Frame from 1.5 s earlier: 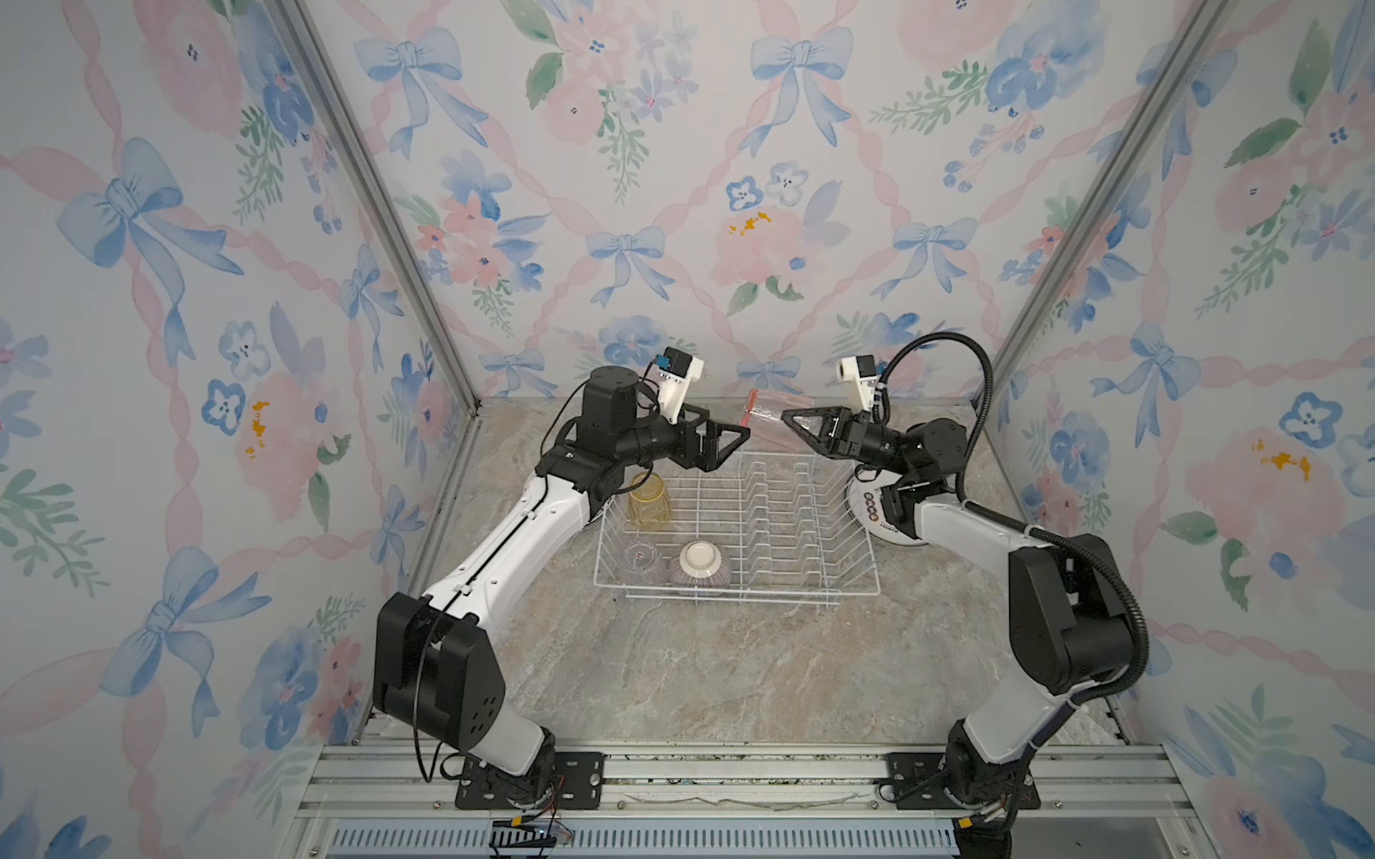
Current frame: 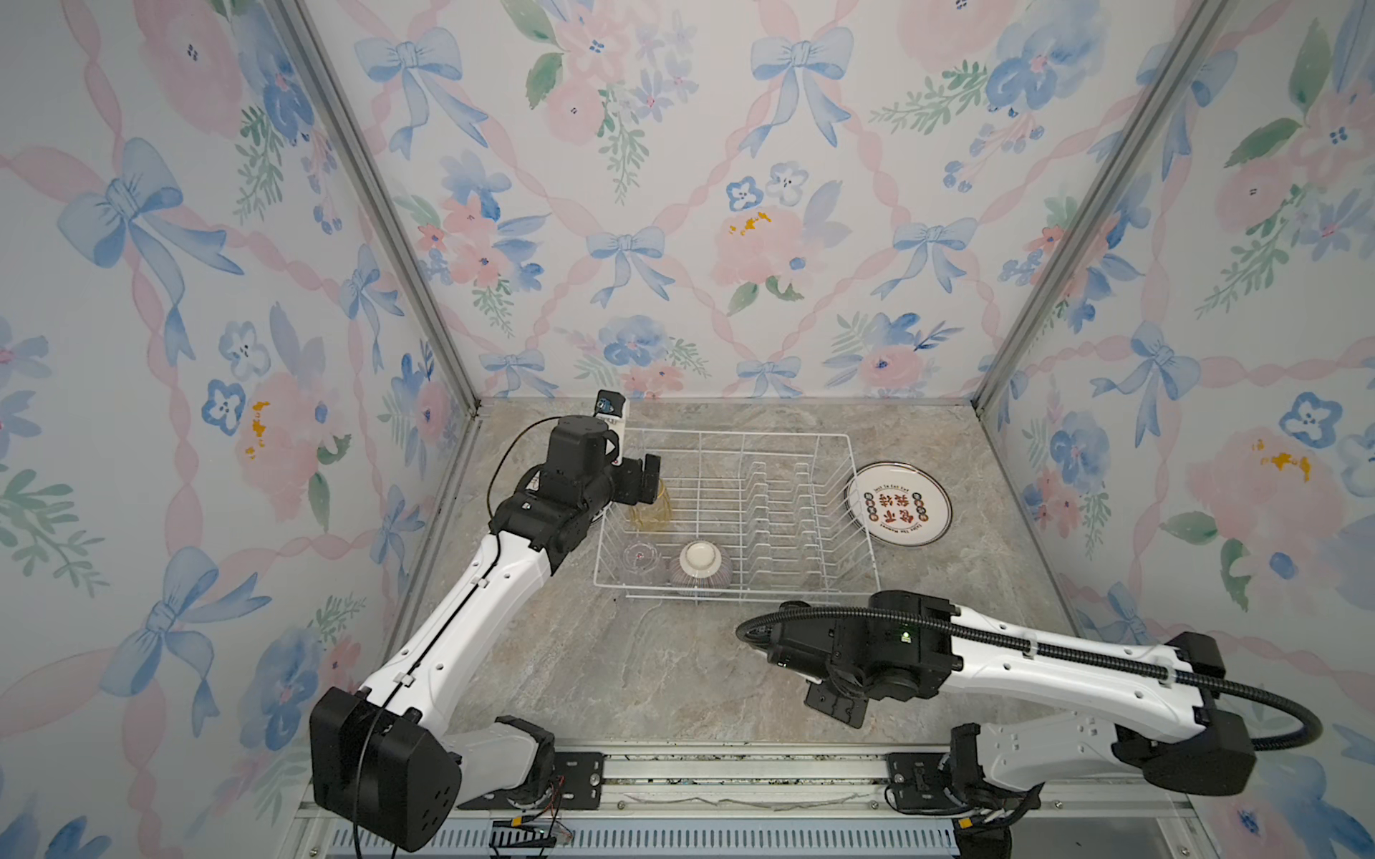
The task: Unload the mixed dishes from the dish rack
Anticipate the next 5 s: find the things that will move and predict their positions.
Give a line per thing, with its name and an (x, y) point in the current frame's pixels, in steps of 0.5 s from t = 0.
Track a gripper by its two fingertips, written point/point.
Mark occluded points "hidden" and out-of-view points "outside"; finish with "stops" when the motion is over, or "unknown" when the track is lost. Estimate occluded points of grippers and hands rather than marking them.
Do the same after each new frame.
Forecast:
robot's left gripper: (600, 449)/(658, 461) (602, 451)/(659, 462) (604, 450)/(660, 463) (605, 450)/(661, 463) (606, 450)/(662, 463) (613, 469)/(668, 484) (626, 480)/(677, 495) (624, 482)/(673, 495) (630, 485)/(677, 498) (623, 488)/(671, 503) (624, 493)/(672, 509)
robot's right gripper: (822, 680)/(823, 677) (805, 678)/(806, 675) (792, 662)/(793, 659) (791, 658)/(792, 656) (783, 664)/(796, 641) (784, 646)/(799, 615) (787, 621)/(811, 580) (790, 597)/(816, 560) stops

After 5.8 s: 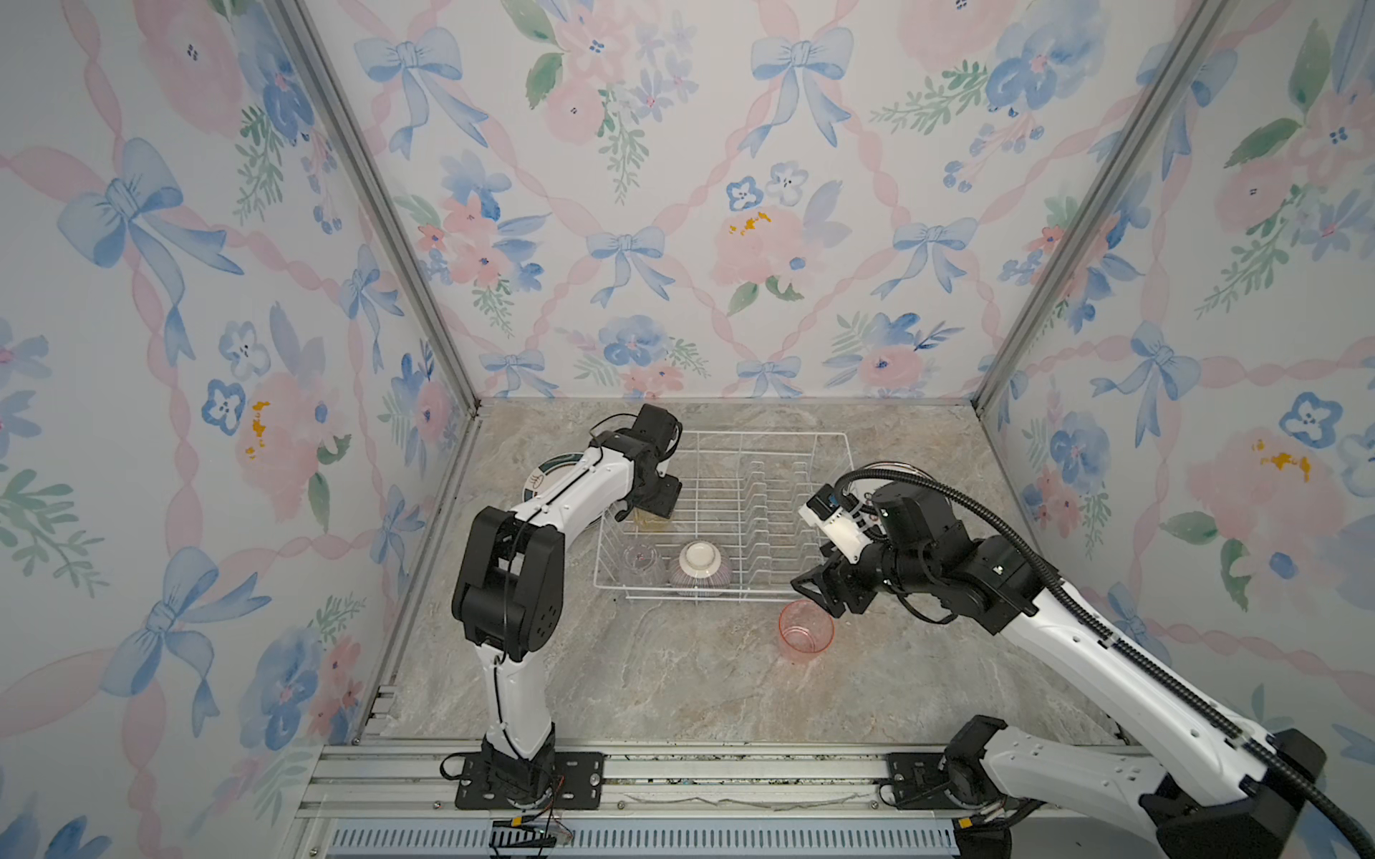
yellow translucent cup: (647, 505) (653, 505) (683, 480) (715, 456) (744, 449) (757, 443) (761, 440) (762, 436) (769, 427) (762, 469) (761, 589)
robot's left gripper: (635, 494)/(668, 506) (641, 494)/(673, 505) (652, 481)/(684, 491) (686, 452)/(715, 462) (721, 444)/(746, 457) (736, 442)/(758, 455) (739, 440)/(761, 454) (743, 437)/(762, 449) (729, 433)/(762, 453) (675, 415)/(721, 435) (618, 420)/(675, 435)
robot's right gripper: (794, 583)/(822, 552) (789, 566)/(815, 544) (772, 541)/(792, 531) (768, 525)/(780, 523) (767, 492)/(773, 494) (766, 468)/(767, 469) (771, 450)/(770, 450) (773, 446)/(772, 445) (778, 431)/(778, 431) (769, 464)/(769, 463) (767, 616)/(767, 613)

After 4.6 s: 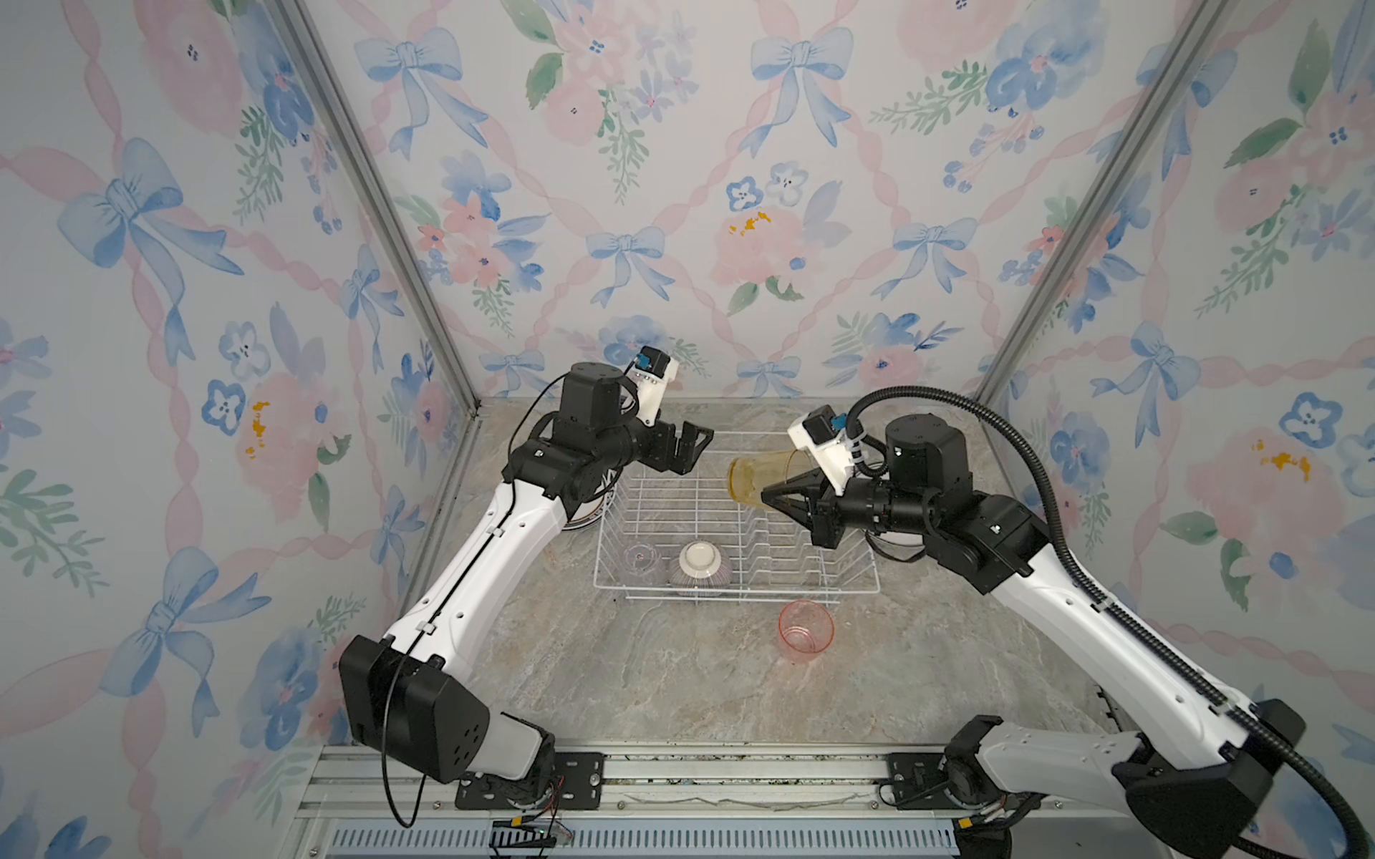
yellow translucent cup: (761, 477) (761, 608) hidden hidden hidden hidden hidden hidden hidden hidden (743, 623)
robot's left gripper: (662, 414)/(711, 434) (609, 424)/(667, 437) (593, 432)/(651, 442) (590, 430)/(648, 440) (591, 432)/(648, 442) (593, 434)/(649, 445) (596, 438)/(651, 449) (599, 441)/(654, 452) (604, 452)/(657, 463) (629, 507)/(683, 525) (611, 553)/(666, 566)
robot's right gripper: (764, 493)/(765, 492) (765, 633)/(766, 631) (749, 666)/(749, 664) (741, 663)/(741, 661) (741, 658)/(742, 656) (738, 653)/(738, 651) (736, 652)/(737, 649) (735, 664)/(738, 639) (734, 647)/(739, 617) (776, 565)/(795, 533) (770, 535)/(788, 508)

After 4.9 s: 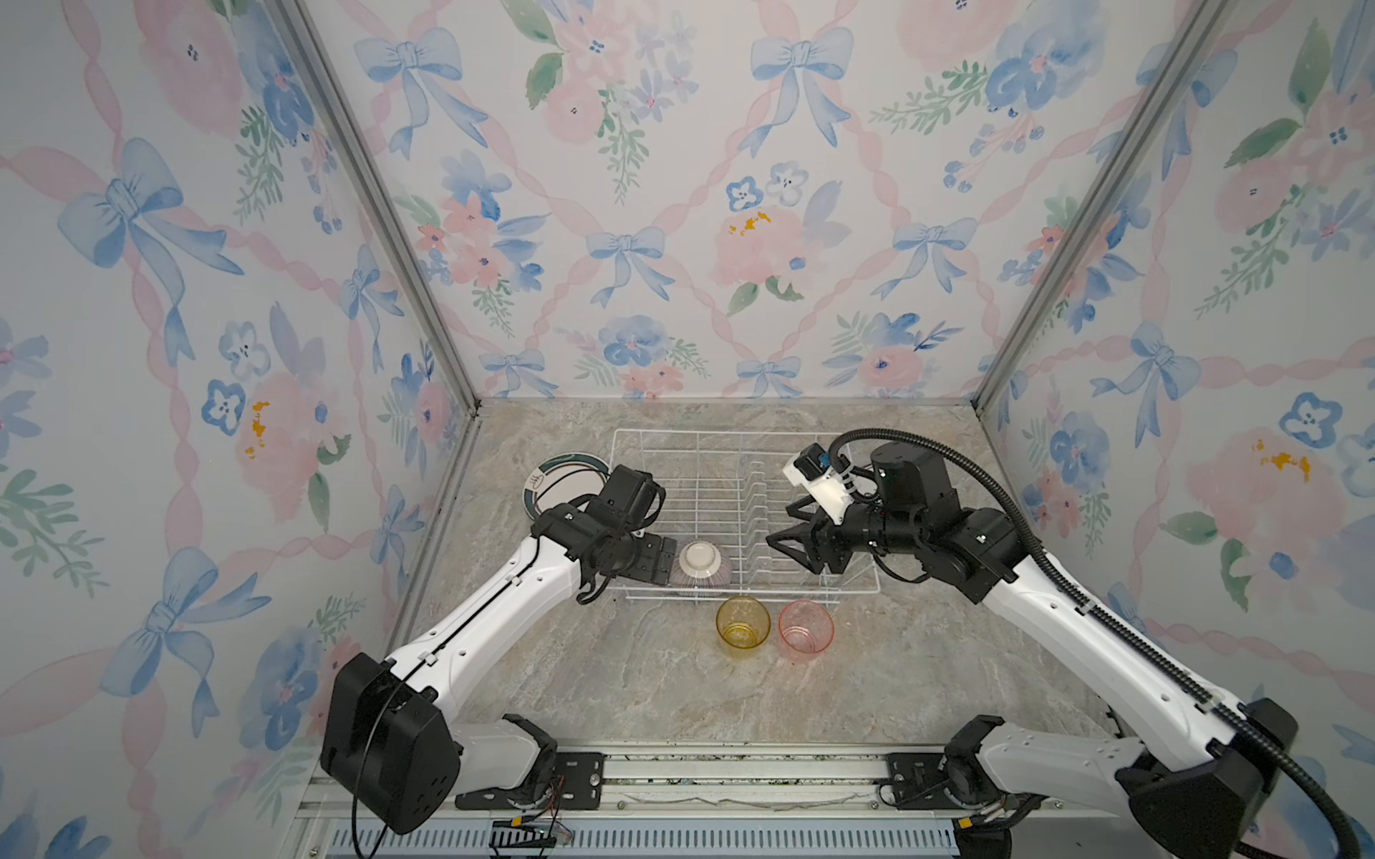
clear cup: hidden hidden hidden hidden (649, 556) (663, 538) (690, 505) (714, 478) (732, 467) (749, 459) (756, 455)
robot's left gripper: (610, 550)/(666, 562) (616, 562)/(667, 574) (624, 558)/(665, 569) (626, 559)/(661, 567) (626, 555)/(660, 564) (635, 523)/(670, 532) (649, 489)/(684, 499) (675, 461)/(707, 472) (696, 443)/(725, 455) (713, 439)/(740, 452) (724, 436)/(747, 449)
robot's right gripper: (769, 539)/(788, 511) (770, 536)/(788, 511) (772, 535)/(790, 511) (773, 534)/(792, 510) (766, 531)/(783, 510) (760, 527)/(772, 509) (755, 523)/(758, 514) (760, 491)/(755, 491) (762, 484)/(756, 484) (765, 464)/(759, 461) (765, 455)/(762, 454)

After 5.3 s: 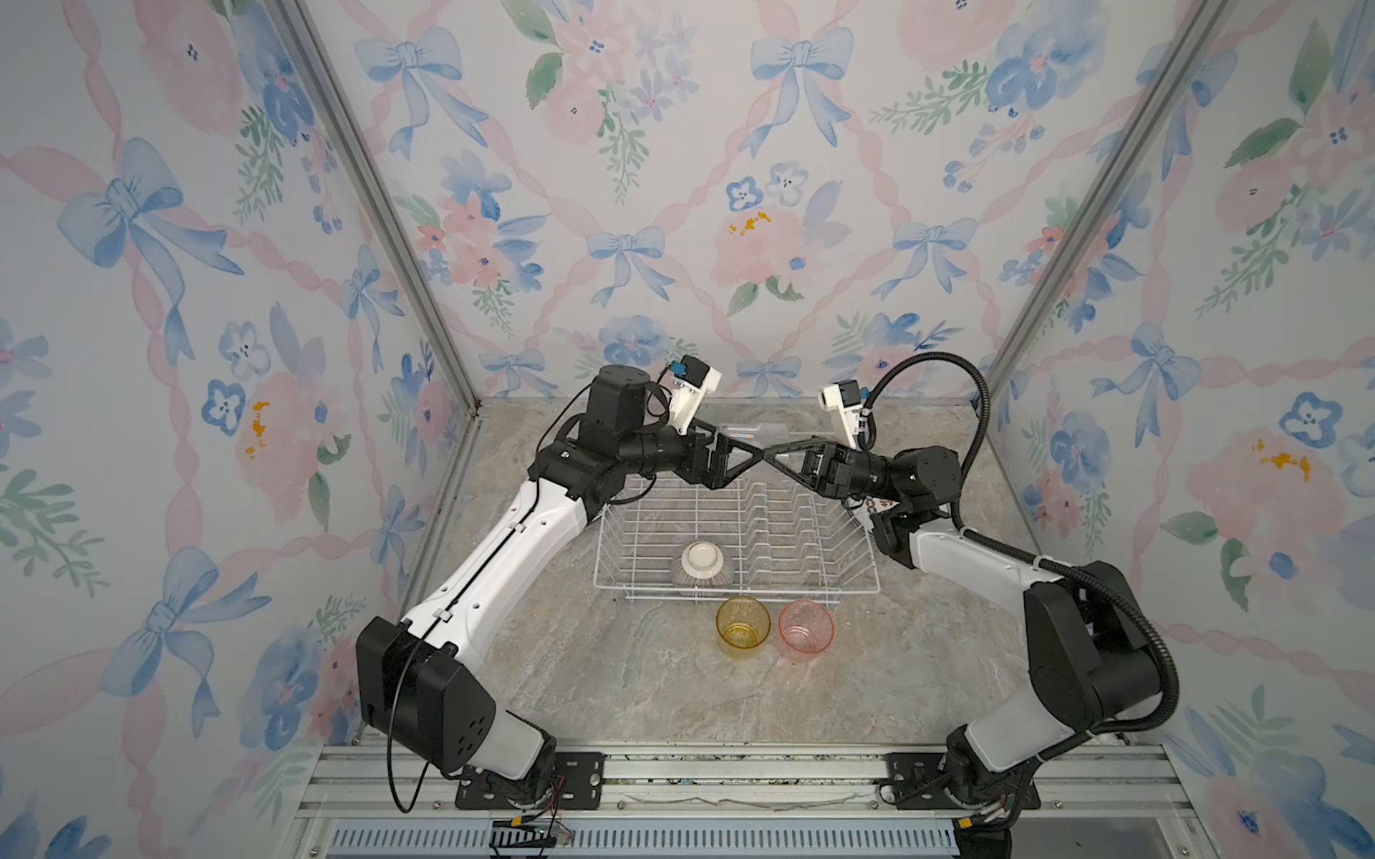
clear cup: (758, 453) (740, 481) (713, 522) hidden hidden hidden hidden hidden hidden (681, 627) (681, 627)
robot's left gripper: (721, 434)/(758, 453) (652, 409)/(706, 424) (565, 415)/(629, 417) (549, 417)/(613, 417) (547, 416)/(611, 417) (550, 422)/(613, 424) (551, 425)/(613, 426) (552, 428)/(614, 430) (560, 443)/(620, 446) (658, 520)/(699, 538) (676, 544)/(716, 564)
robot's right gripper: (764, 454)/(764, 453) (749, 463)/(750, 462) (708, 610)/(709, 608) (694, 667)/(694, 664) (691, 667)/(691, 664) (687, 666)/(686, 664) (685, 664)/(685, 658) (683, 670)/(682, 645) (696, 617)/(700, 589) (764, 537)/(780, 519) (778, 523)/(793, 510)

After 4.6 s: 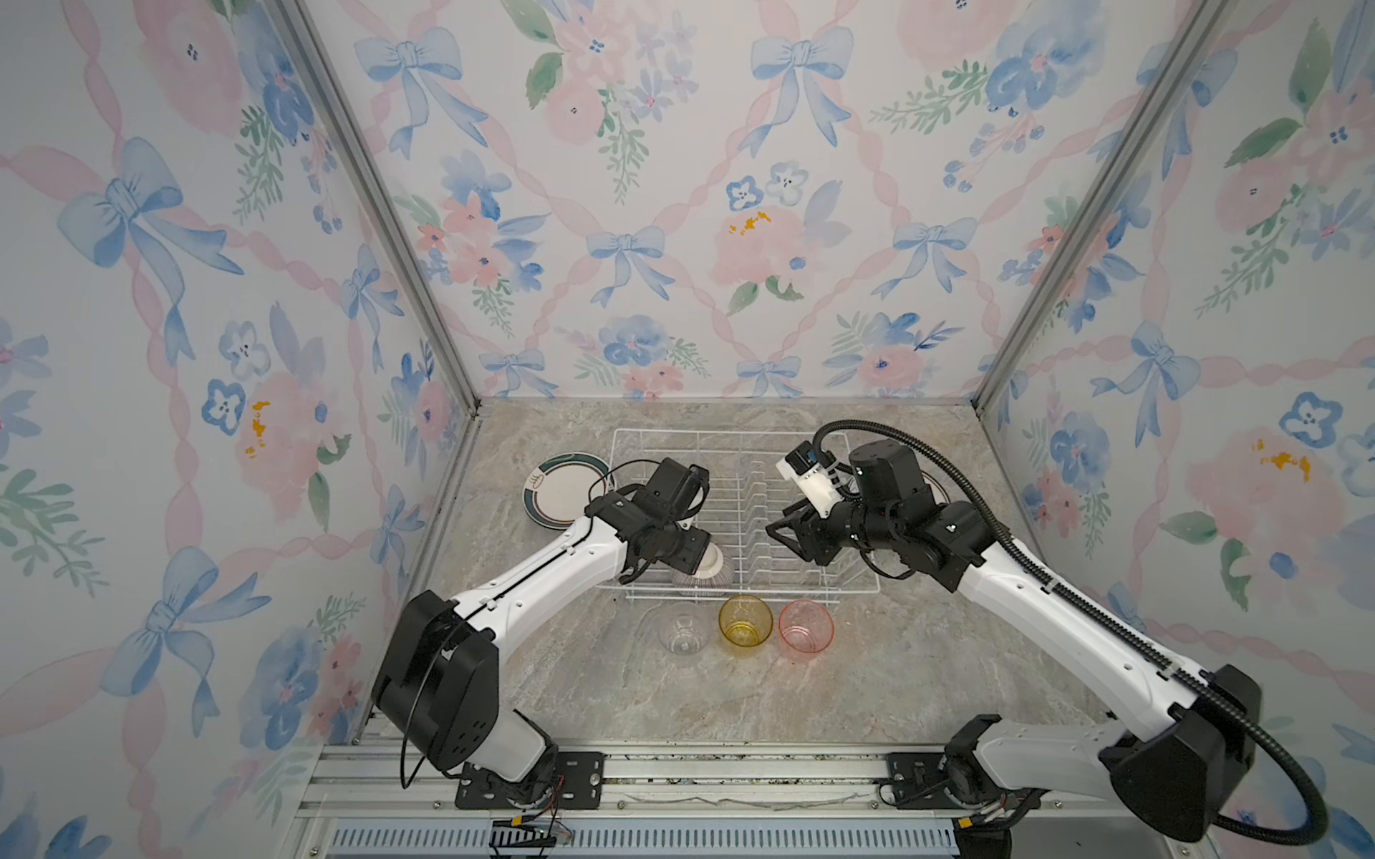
small mauve bowl with white base: (700, 563) (700, 563) (700, 563) (700, 563) (698, 560) (695, 559) (690, 555) (692, 547) (703, 533) (717, 517) (728, 506)
robot's left gripper: (666, 535)/(700, 552) (678, 545)/(717, 565) (685, 550)/(719, 567) (689, 552)/(716, 566) (687, 547)/(710, 557) (683, 544)/(705, 553) (682, 538)/(703, 547) (679, 532)/(701, 540) (683, 518)/(705, 525) (690, 500)/(711, 506) (699, 497)/(718, 502)
robot's right gripper: (768, 530)/(785, 514) (779, 521)/(795, 509) (781, 519)/(796, 507) (781, 518)/(796, 506) (775, 518)/(790, 508) (774, 519)/(789, 509) (760, 529)/(772, 521) (744, 538)/(755, 537) (747, 534)/(757, 536) (748, 529)/(756, 532) (749, 512)/(754, 516)

